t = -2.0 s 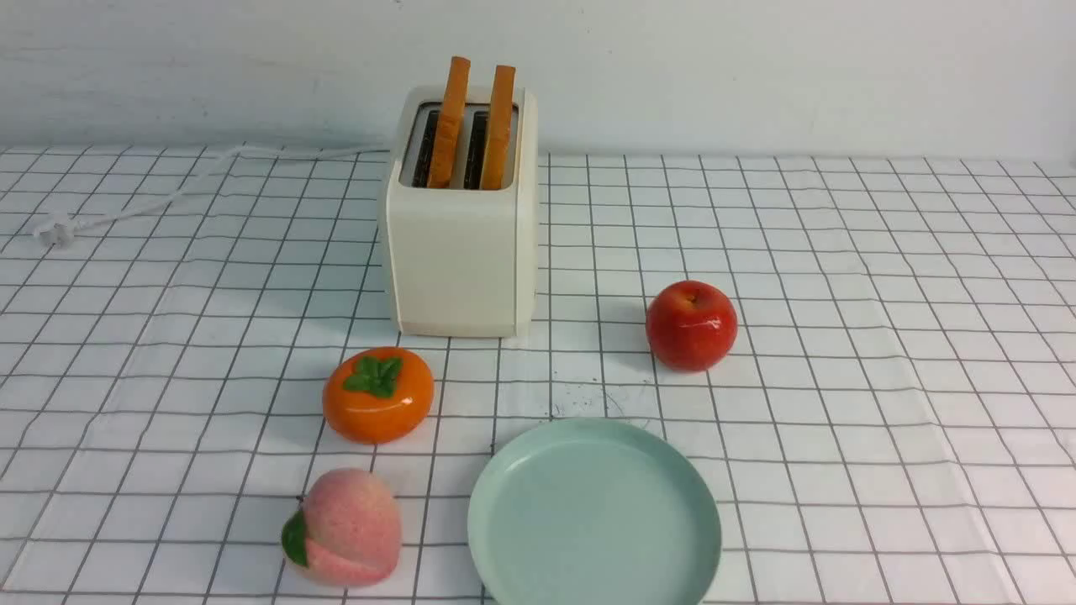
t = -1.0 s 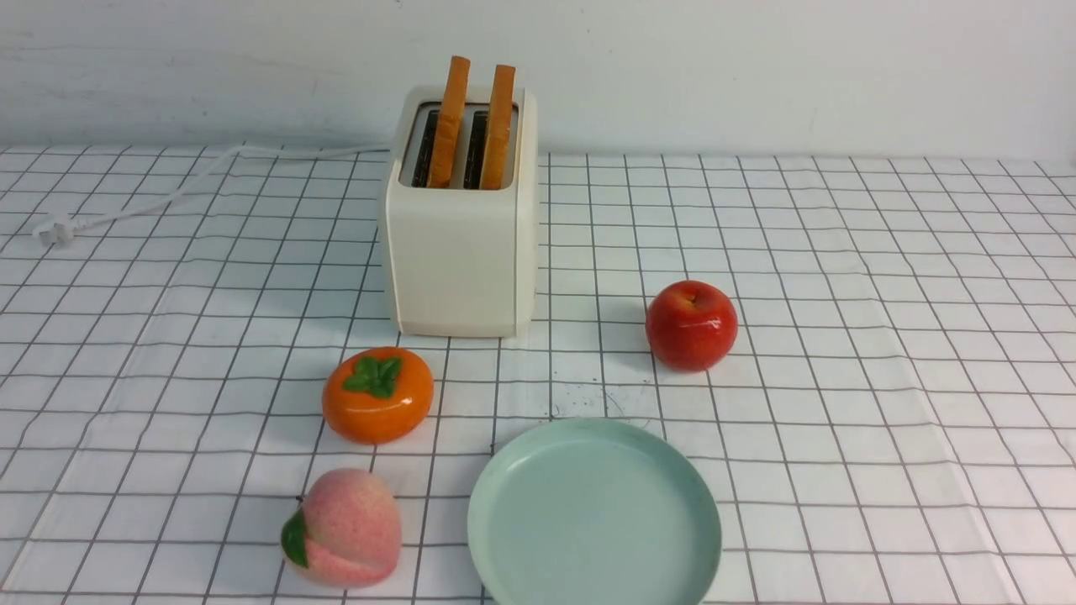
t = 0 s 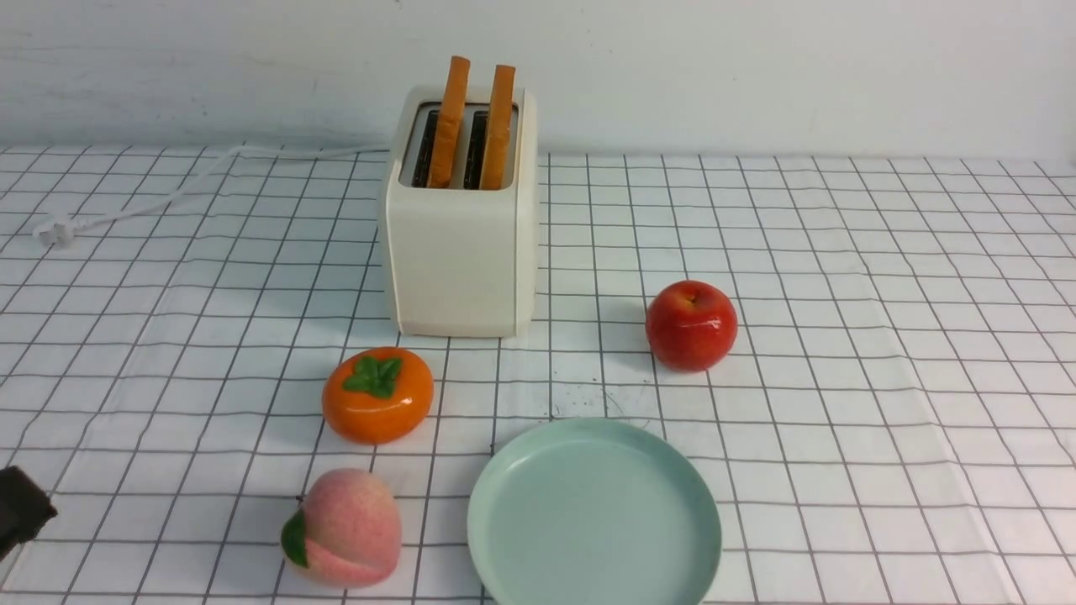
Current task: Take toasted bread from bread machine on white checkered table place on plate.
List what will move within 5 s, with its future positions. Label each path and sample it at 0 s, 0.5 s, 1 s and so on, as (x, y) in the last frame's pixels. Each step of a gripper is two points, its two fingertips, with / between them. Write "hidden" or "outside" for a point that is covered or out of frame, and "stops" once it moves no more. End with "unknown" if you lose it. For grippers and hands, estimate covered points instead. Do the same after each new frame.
toasted bread slice: (449, 145) (449, 145) (449, 145) (449, 145) (449, 145) (449, 145) (449, 145) (447, 141) (415, 104) (383, 67) (515, 297)
robot's left gripper: (16, 496)/(16, 496) (190, 283)/(190, 283) (378, 165)/(378, 165) (379, 143)/(389, 145) (393, 148)/(447, 163) (430, 110)/(482, 125) (443, 122)/(482, 132) (448, 120)/(466, 123) (440, 54)/(448, 55) outside (561, 393)/(569, 391)

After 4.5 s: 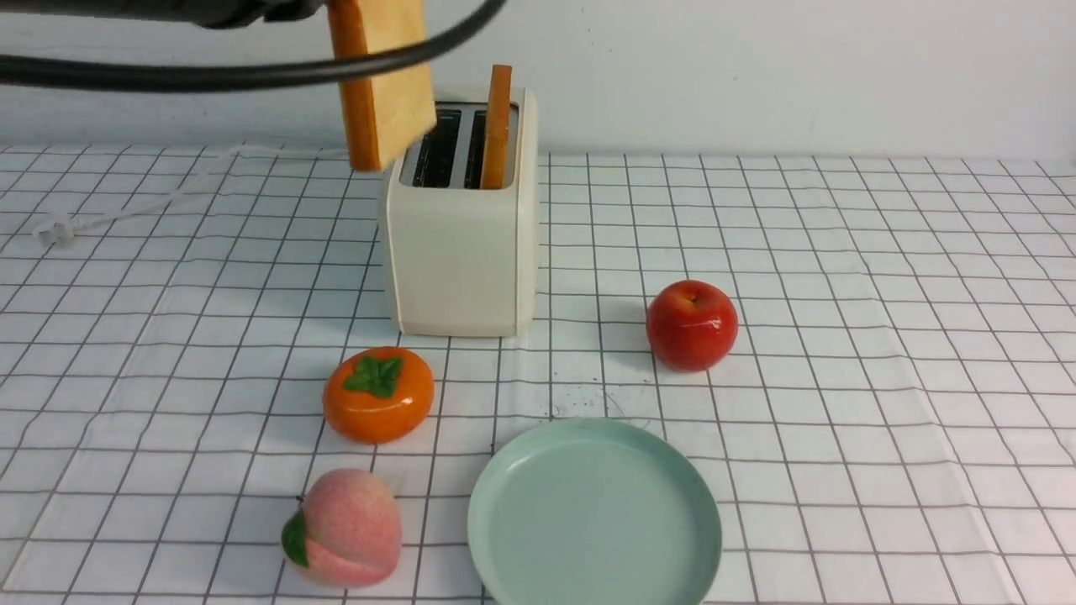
toasted bread slice: (383, 67) (515, 297) (647, 526) (644, 495) (627, 482) (593, 487) (568, 499) stops
robot's left gripper: outside (561, 393)/(569, 391) (607, 456)/(615, 455) (603, 436)/(611, 435) (580, 414)/(588, 413) (532, 382)/(611, 388) (475, 228)/(478, 229) (121, 439)/(121, 439) (48, 535)/(48, 535) (58, 536)/(58, 536) (61, 537)/(61, 537)
robot's right gripper: outside outside (1059, 601)/(1061, 599) outside outside outside outside (949, 342)/(953, 342) (500, 104)/(520, 98) (457, 128)/(513, 117) (492, 134)/(506, 132)

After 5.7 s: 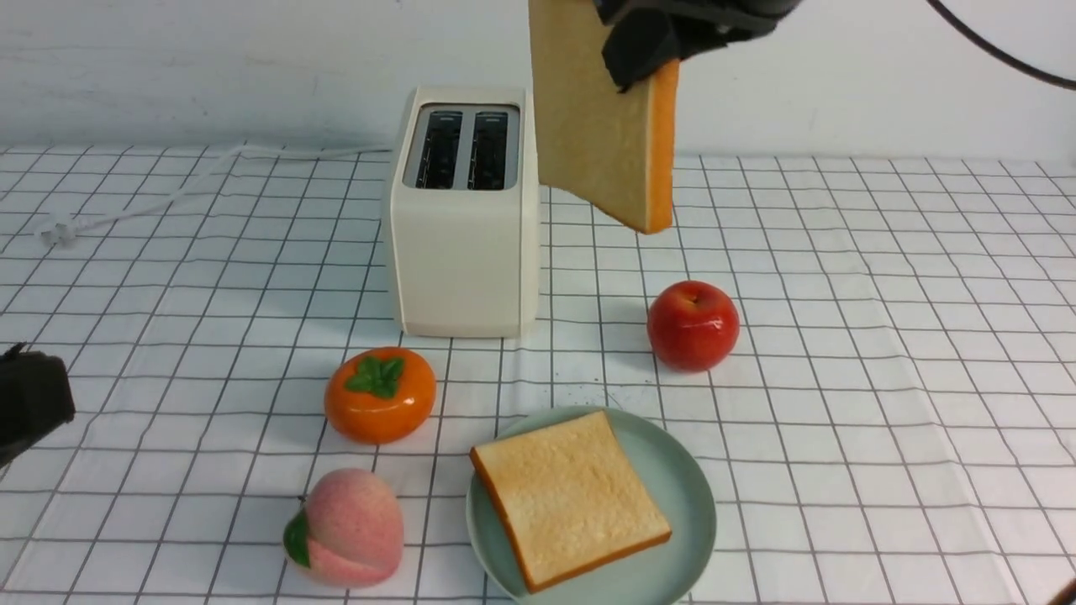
toasted bread slice: (602, 101) (576, 408) (534, 489) (550, 492) (561, 502) stops
robot's left gripper: (54, 381)/(54, 381) (63, 483)/(63, 483) (62, 514)/(62, 514) (60, 521)/(60, 521) (39, 524)/(40, 524) (82, 603)/(82, 603) outside outside outside outside outside
robot's right gripper: (610, 57)/(627, 53) (596, 450)/(611, 449) (567, 444)/(579, 447) (632, 412)/(676, 416) (947, 404)/(950, 403) outside outside outside outside stops

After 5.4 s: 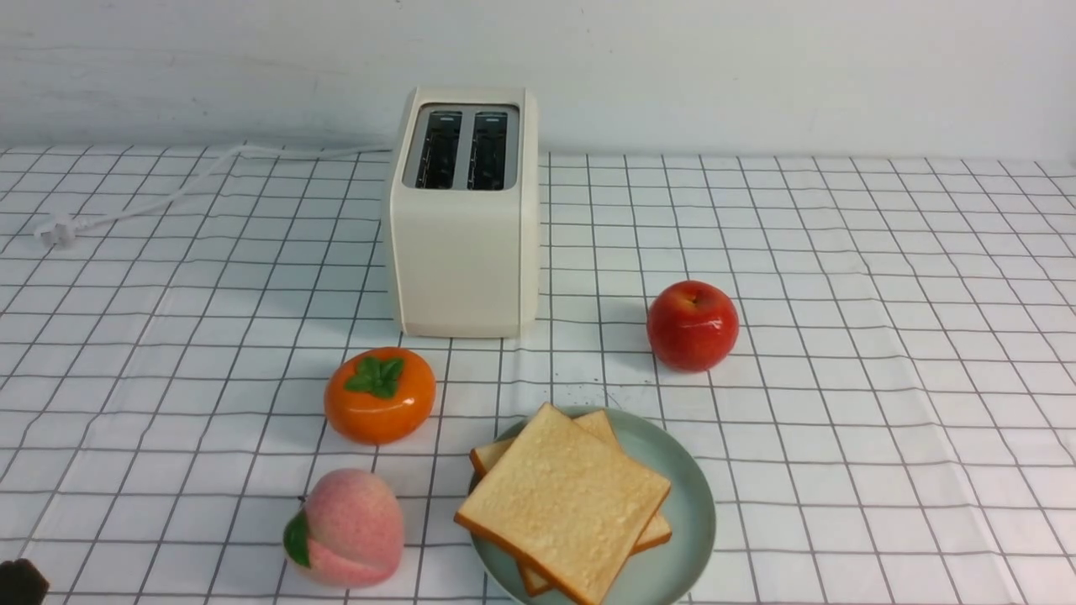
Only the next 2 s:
robot's left gripper: (20, 582)/(24, 582) outside stops

